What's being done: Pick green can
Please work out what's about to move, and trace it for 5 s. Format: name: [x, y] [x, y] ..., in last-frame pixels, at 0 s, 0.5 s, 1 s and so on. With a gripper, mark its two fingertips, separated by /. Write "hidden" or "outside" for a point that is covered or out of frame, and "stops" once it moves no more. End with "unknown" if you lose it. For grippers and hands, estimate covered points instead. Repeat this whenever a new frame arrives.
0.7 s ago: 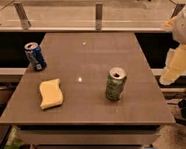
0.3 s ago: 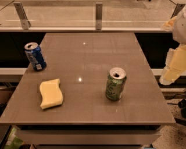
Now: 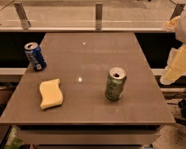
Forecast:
robot gripper: [163, 81]/[162, 27] [166, 85]/[165, 33] [166, 91]/[164, 39] [163, 93]/[162, 41] [156, 96]/[155, 47] [148, 100]/[147, 54] [139, 105]/[139, 61] [129, 110]/[132, 65] [122, 109]/[126, 66] [117, 108]/[122, 66] [112, 103]/[117, 69]

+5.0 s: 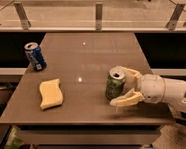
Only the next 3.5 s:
green soda can: [116, 84] [115, 85] [114, 83] [114, 81] [113, 79] [114, 71] [114, 64] [114, 59]
robot gripper: [112, 103]/[117, 69] [110, 94]/[115, 74] [108, 90]/[114, 75] [108, 87]/[113, 73] [108, 85]/[113, 71] [107, 78]/[113, 63] [107, 72]/[113, 56] [107, 68]/[113, 51]

